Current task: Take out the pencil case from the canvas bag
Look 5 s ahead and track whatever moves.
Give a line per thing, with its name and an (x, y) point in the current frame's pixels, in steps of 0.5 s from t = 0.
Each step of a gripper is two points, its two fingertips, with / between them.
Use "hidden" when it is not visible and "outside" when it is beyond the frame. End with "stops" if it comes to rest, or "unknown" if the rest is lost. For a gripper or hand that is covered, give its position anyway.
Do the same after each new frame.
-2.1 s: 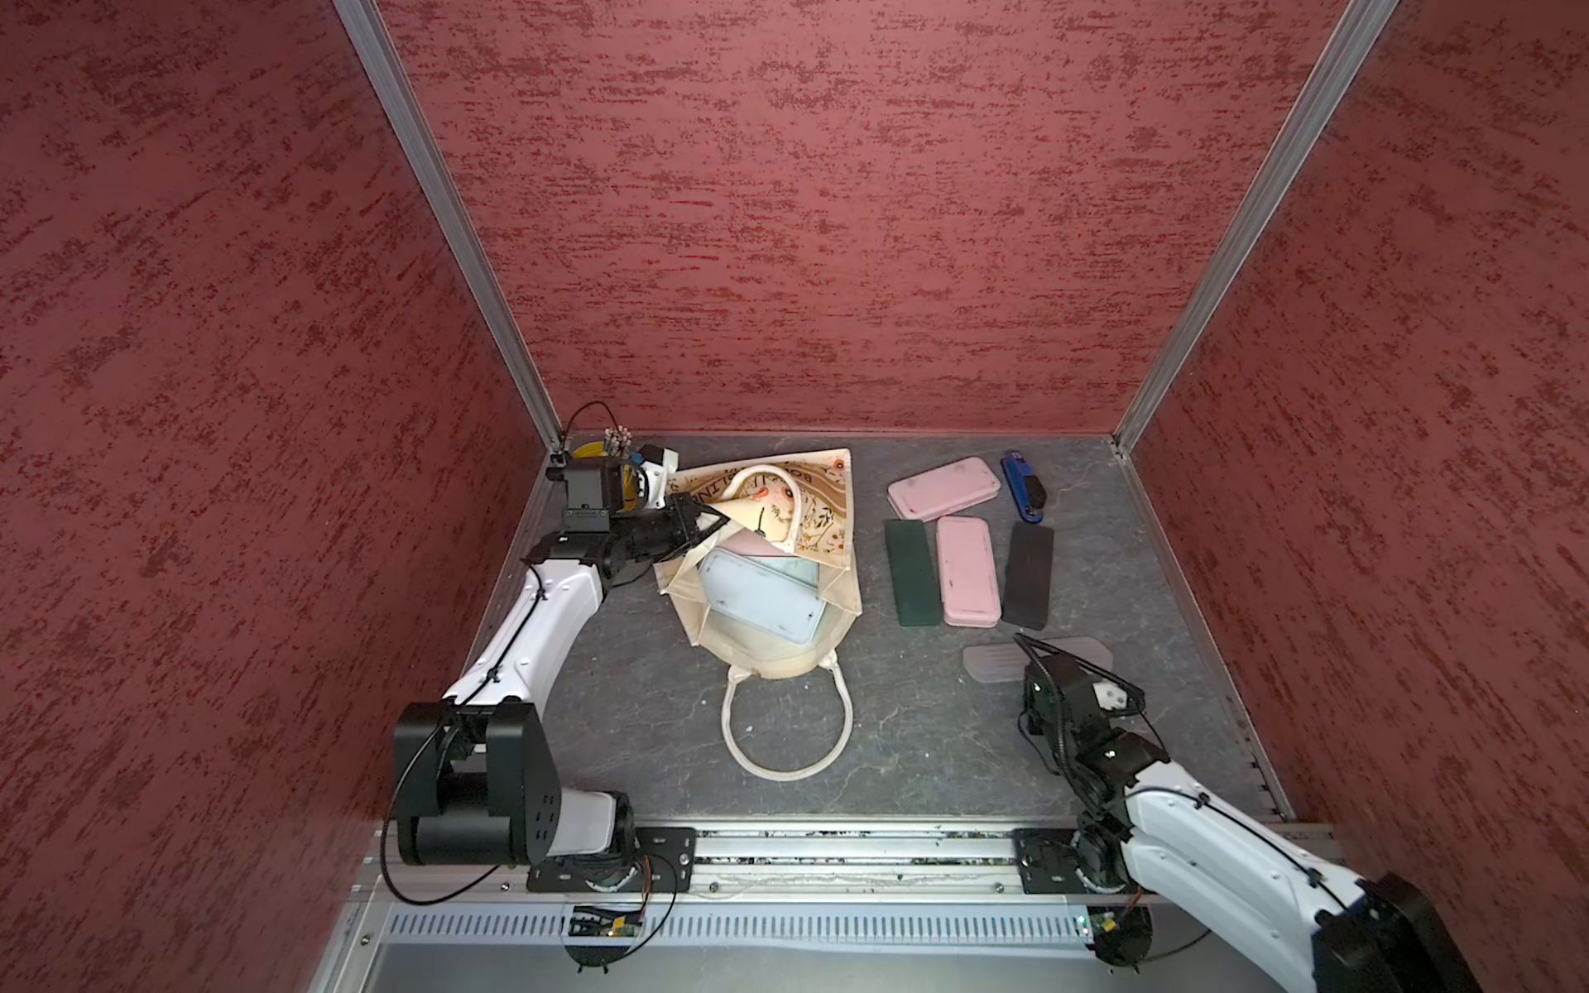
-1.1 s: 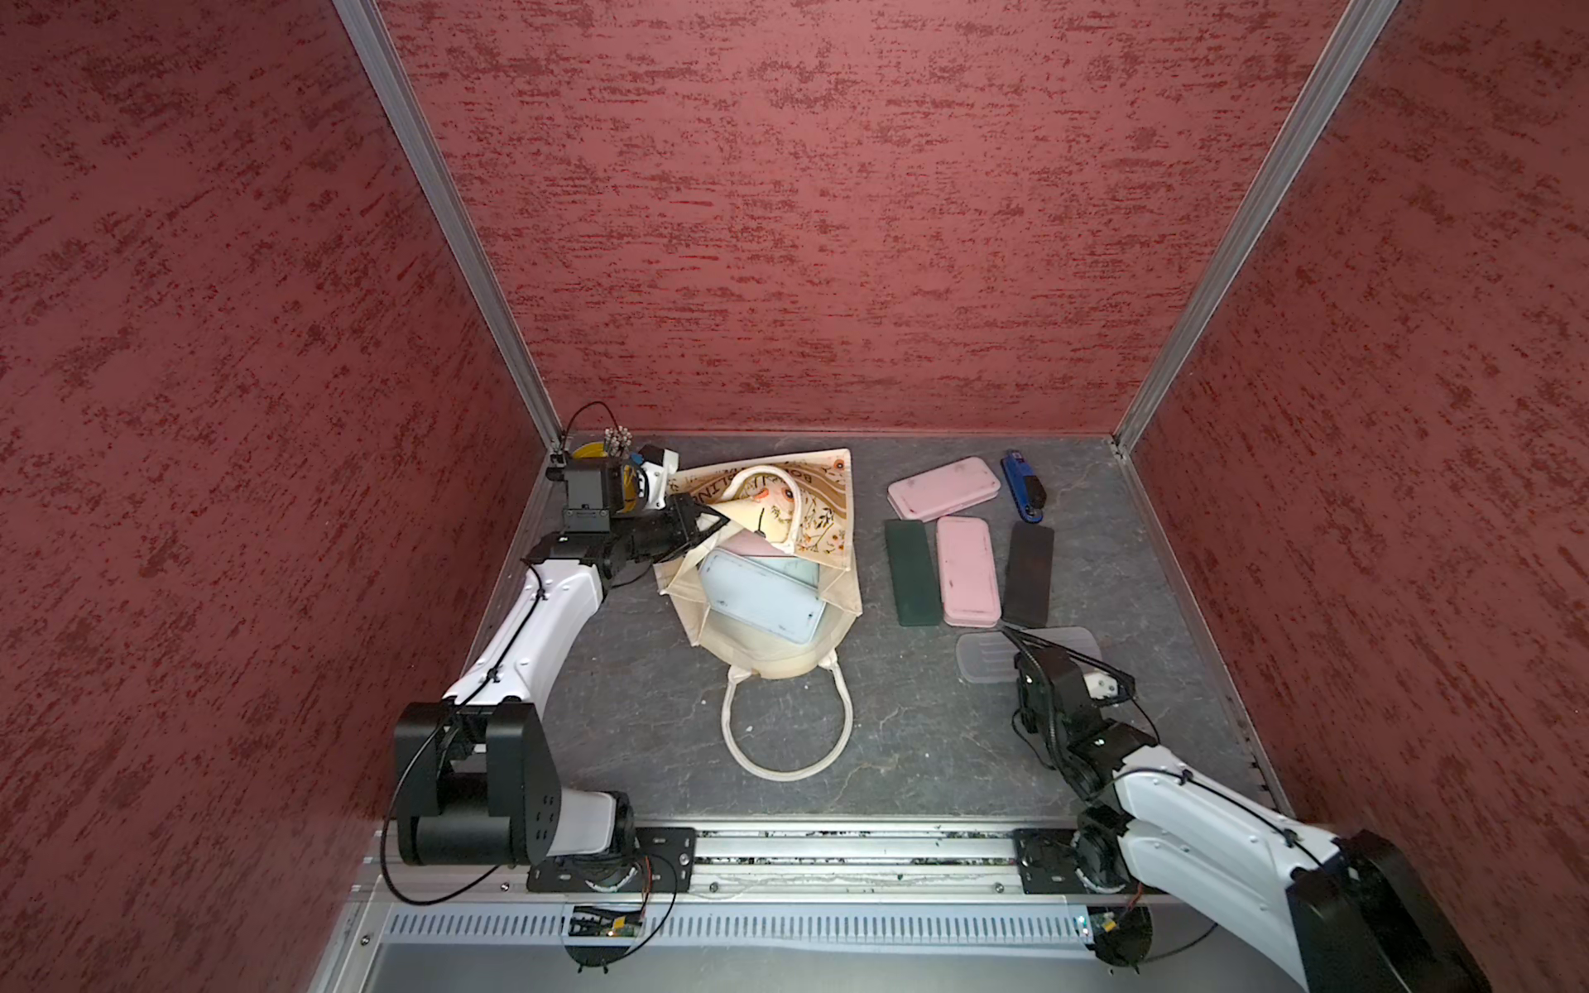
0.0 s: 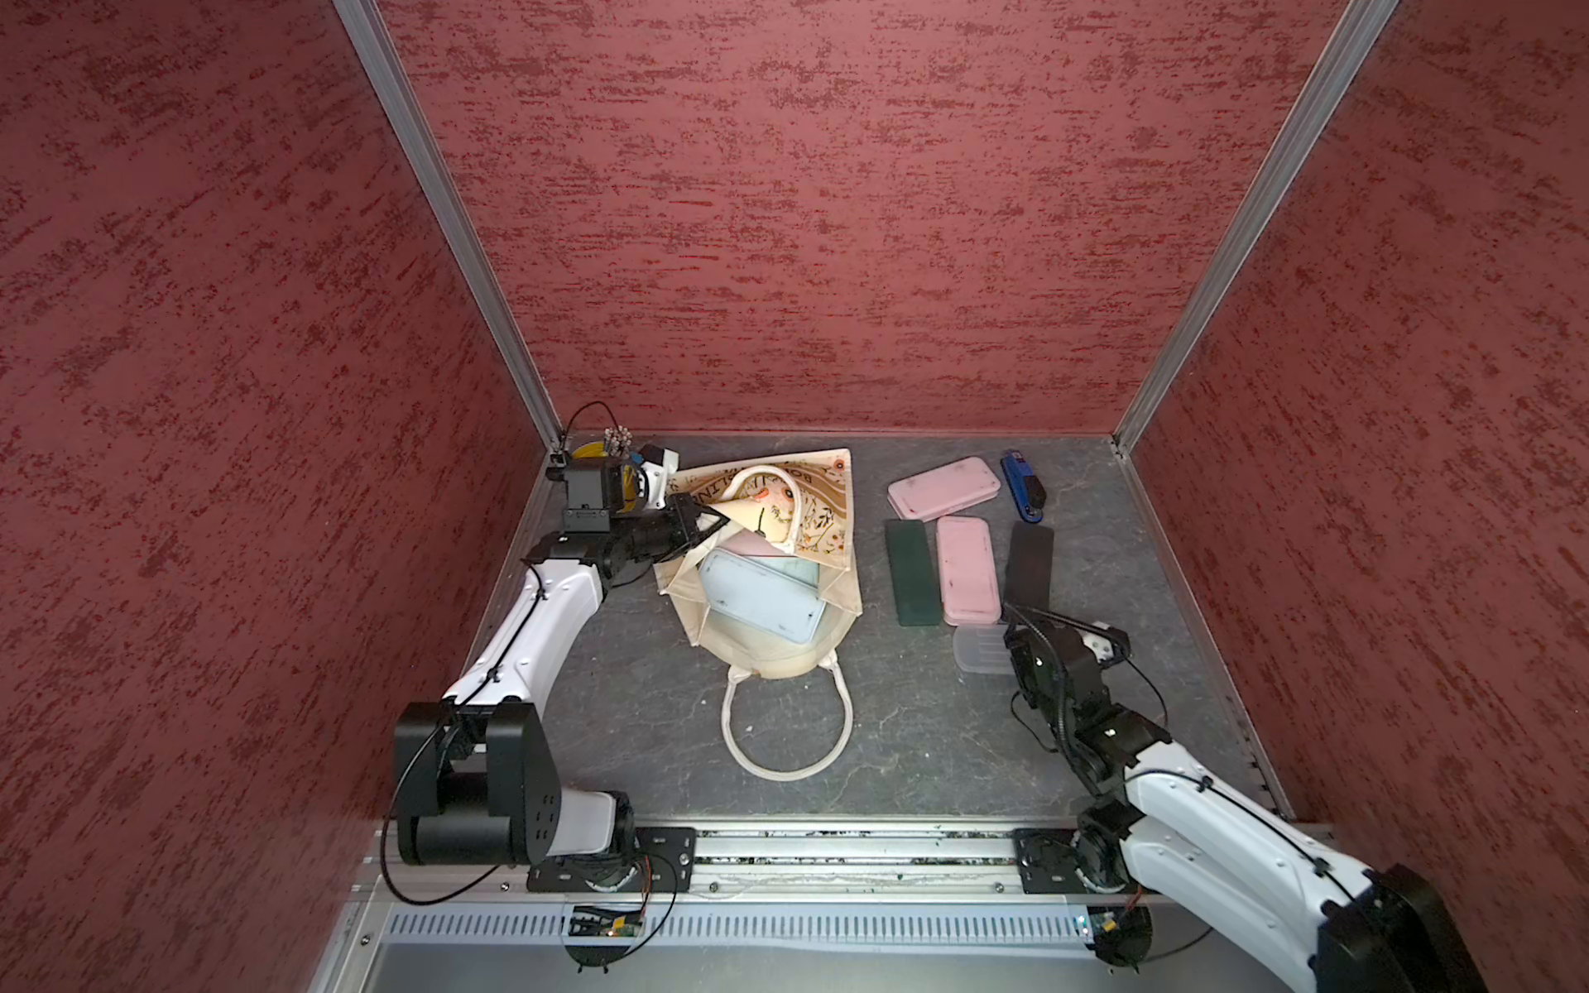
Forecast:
robot's right gripper: (1014, 619)/(1025, 648) (967, 580)/(985, 596) (843, 582)/(871, 567) (762, 638)/(790, 601) (751, 638)/(792, 589) (753, 627)/(792, 581) (754, 618)/(796, 577) (764, 606)/(804, 567) (767, 606)/(797, 575) (774, 597)/(789, 581) (772, 604)/(784, 590)

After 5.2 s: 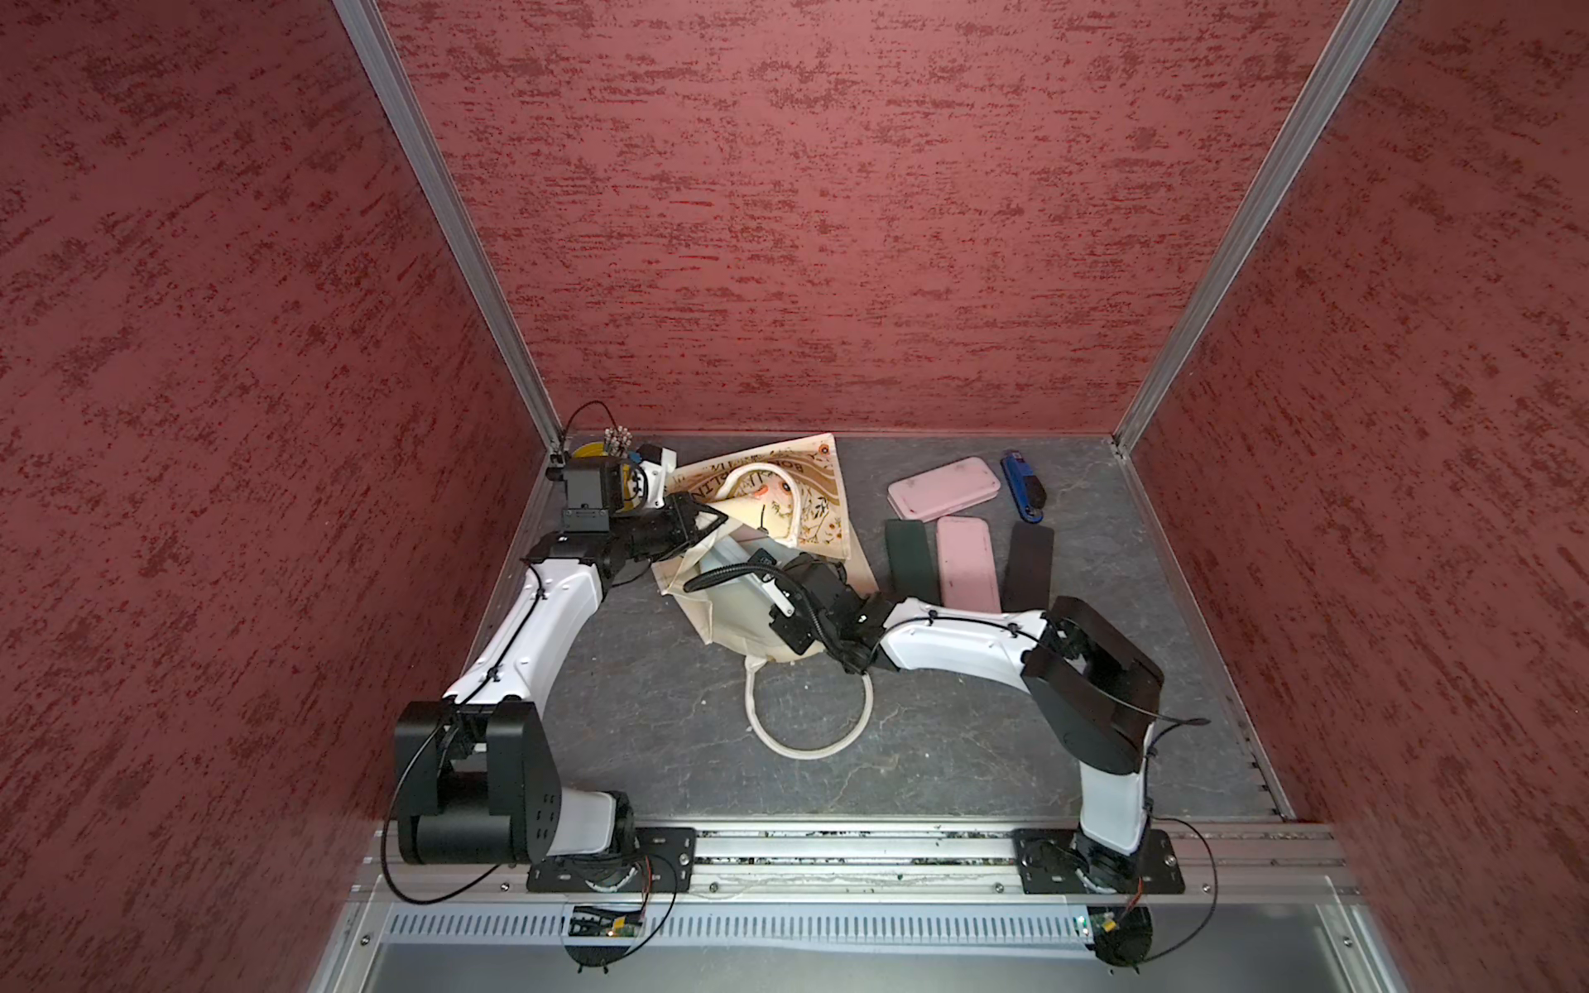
grey-blue pencil case: (762, 568) (777, 581) (799, 575) (846, 540) (894, 477) (904, 462) (869, 464) (856, 464) (852, 467) (852, 475) (852, 481)
robot's right gripper: (774, 610)/(785, 596) (791, 629)/(804, 615) (813, 618)/(827, 605) (854, 582)/(871, 574) (888, 513)/(906, 511) (894, 488)/(909, 489) (869, 485)/(882, 486) (855, 483)/(869, 485) stops

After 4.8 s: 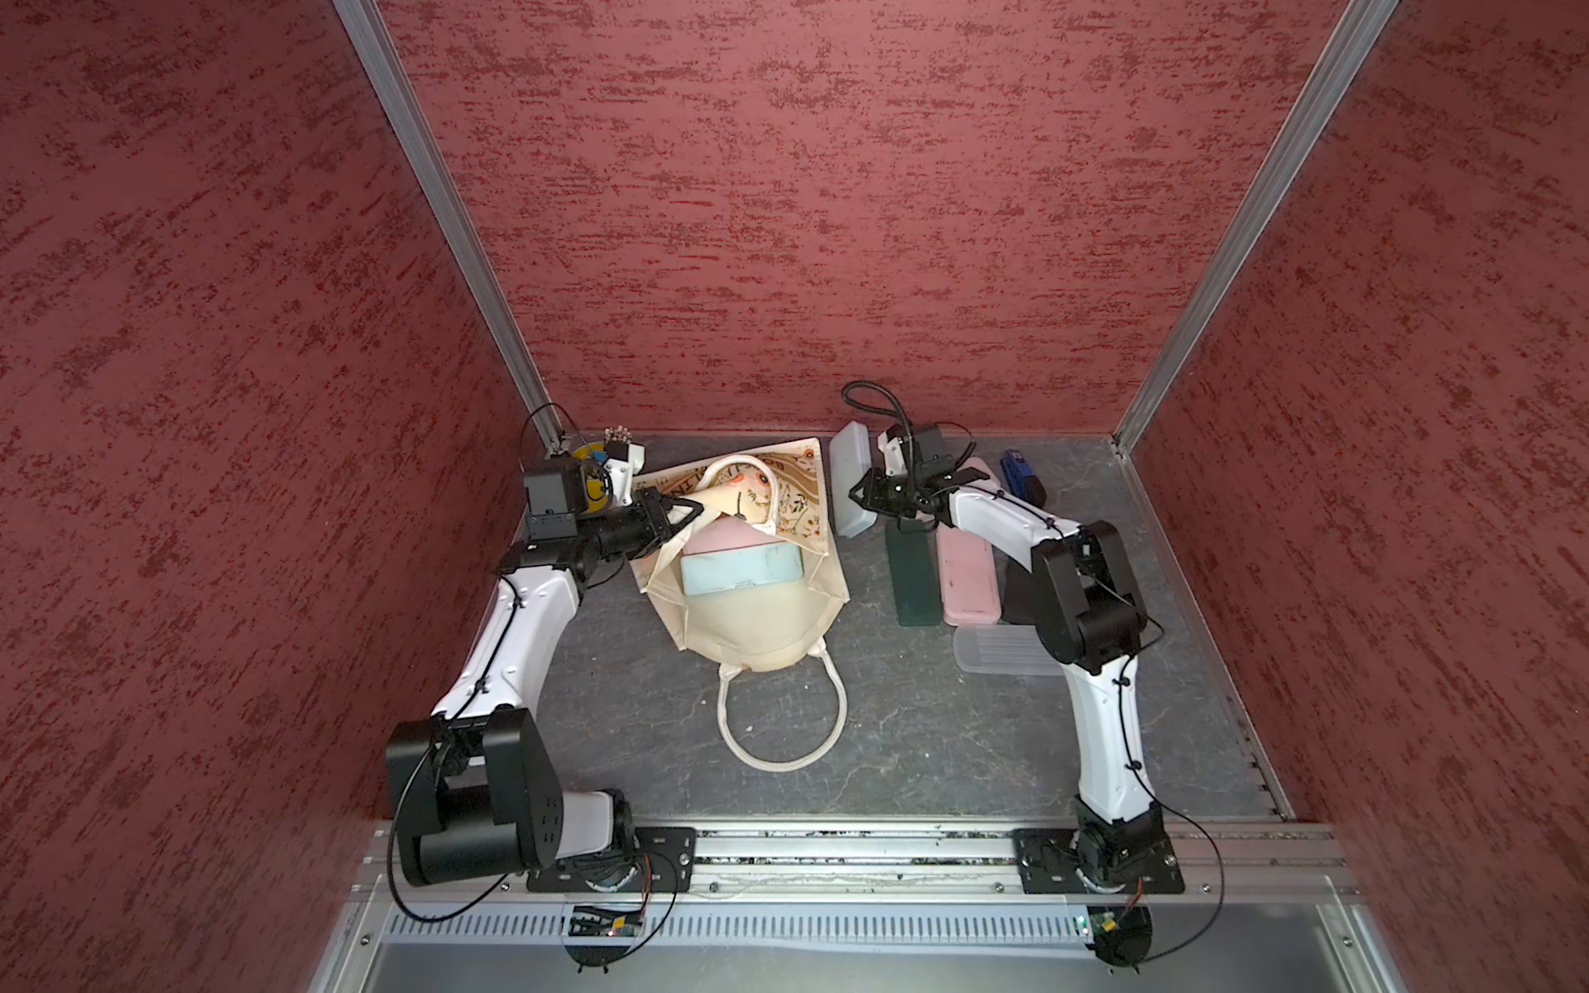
robot's right gripper: (853, 492)/(865, 495) (855, 493)/(866, 497) (859, 490)/(872, 496) (863, 490)/(882, 499) (867, 487)/(888, 495) (843, 479)/(868, 474) (790, 545)/(819, 507) (727, 617)/(739, 572) (719, 614)/(729, 570) (729, 630)/(738, 588) (748, 599)/(765, 561)

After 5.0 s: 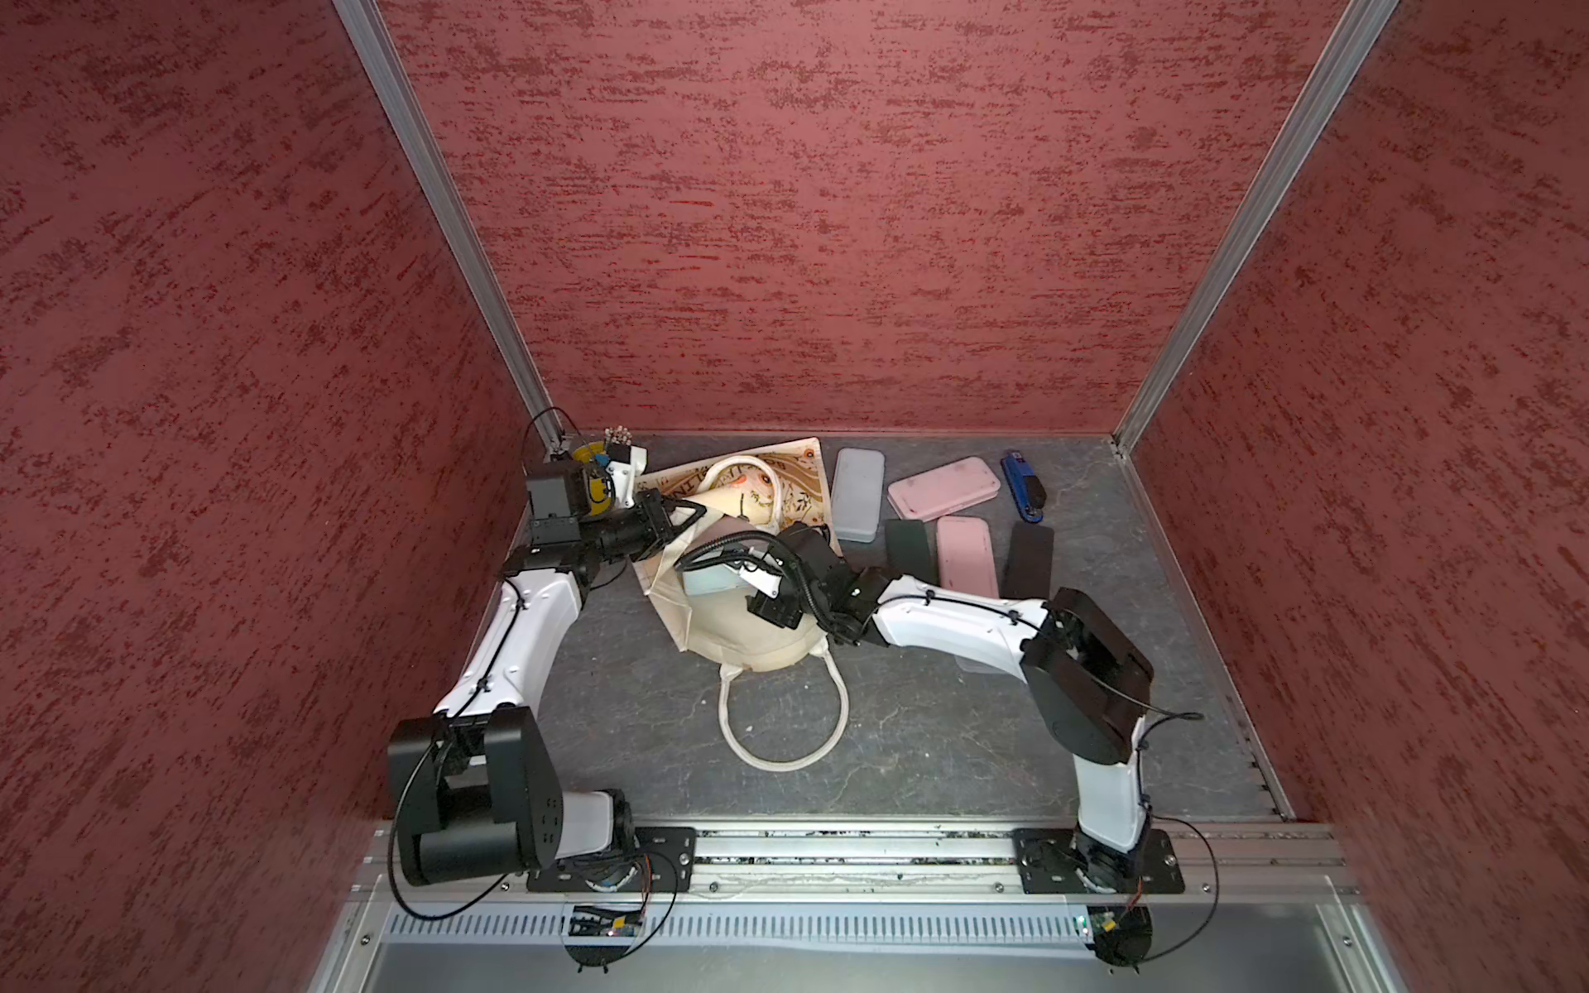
robot's right gripper: (748, 599)/(765, 561) (729, 592)/(747, 556) (723, 591)/(744, 555) (717, 588)/(743, 549) (727, 592)/(756, 550) (727, 594)/(756, 547) (708, 577)/(737, 530) (723, 595)/(749, 553) (735, 581)/(773, 552) (749, 570)/(784, 579) (740, 549)/(761, 573)

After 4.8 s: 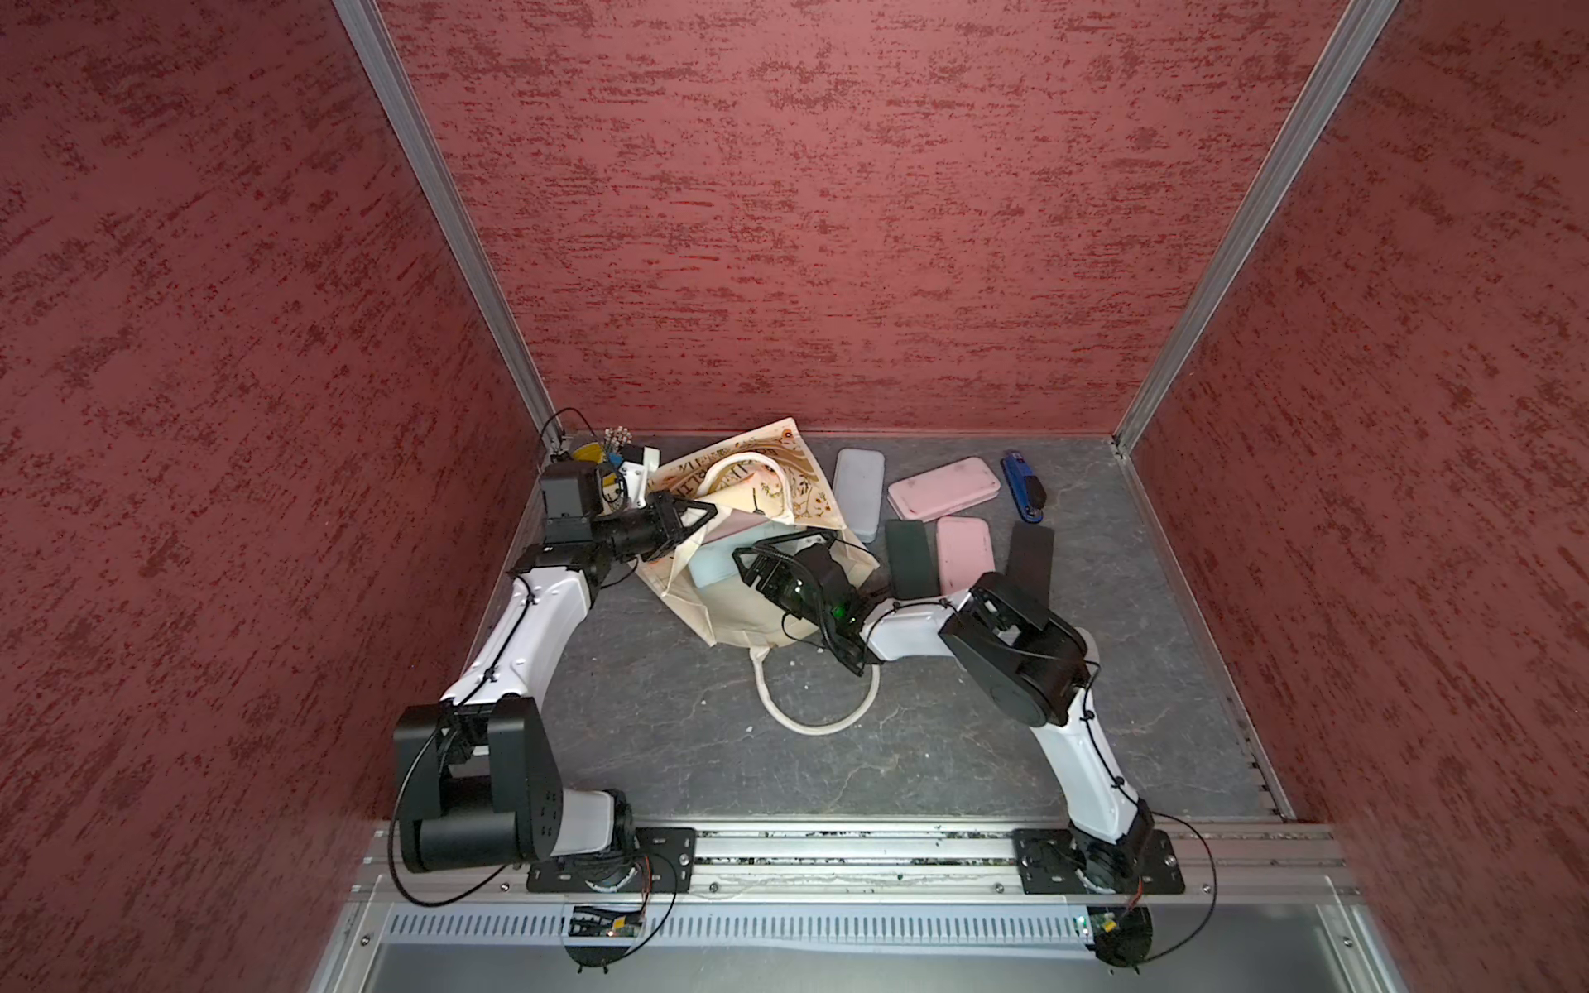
robot's right gripper: (739, 549)/(765, 568) (740, 547)/(757, 576) (744, 539)/(750, 568) (750, 541)/(756, 565) (753, 541)/(760, 567) (752, 533)/(757, 562) stops

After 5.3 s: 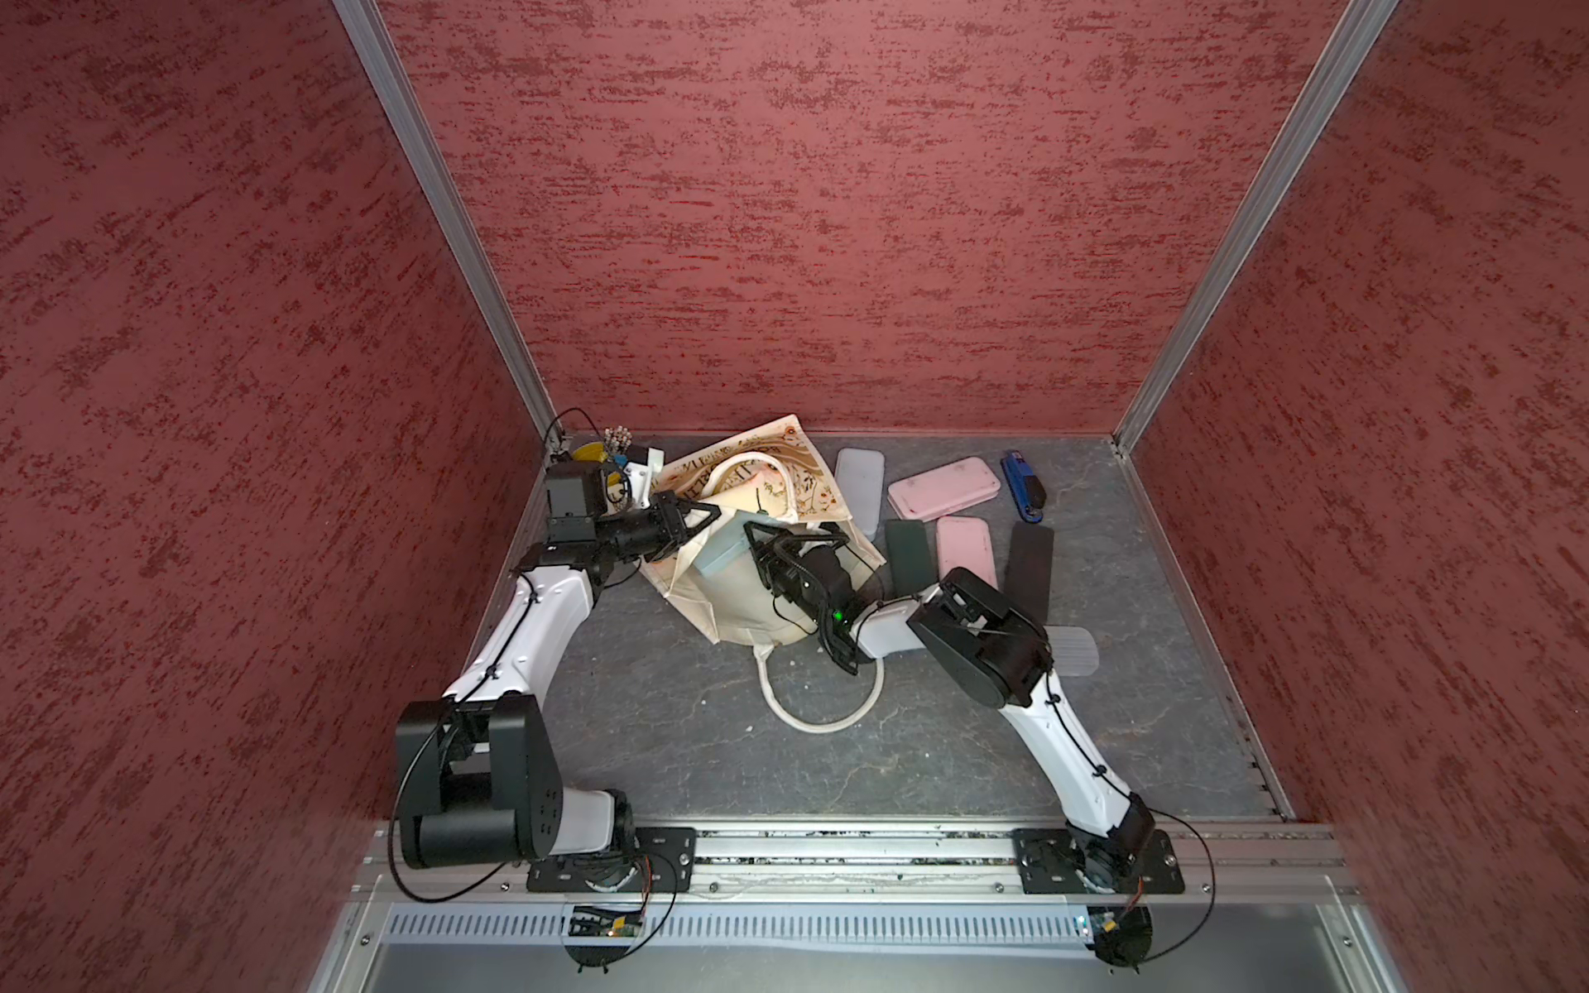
light teal pencil case: (735, 536) (734, 536) (733, 536) (732, 536) (740, 544) (749, 556) (759, 569) (762, 588) (767, 593) (803, 568) (832, 549)
robot's right gripper: (752, 520)/(756, 536) (745, 519)/(749, 535) (739, 522)/(743, 538) (739, 527)/(742, 539) (748, 536)/(751, 545) (763, 549)/(765, 557) (772, 562)/(774, 570) (774, 587)/(777, 594) (779, 589)/(782, 593) (804, 580)/(811, 580) (848, 548)/(856, 548)

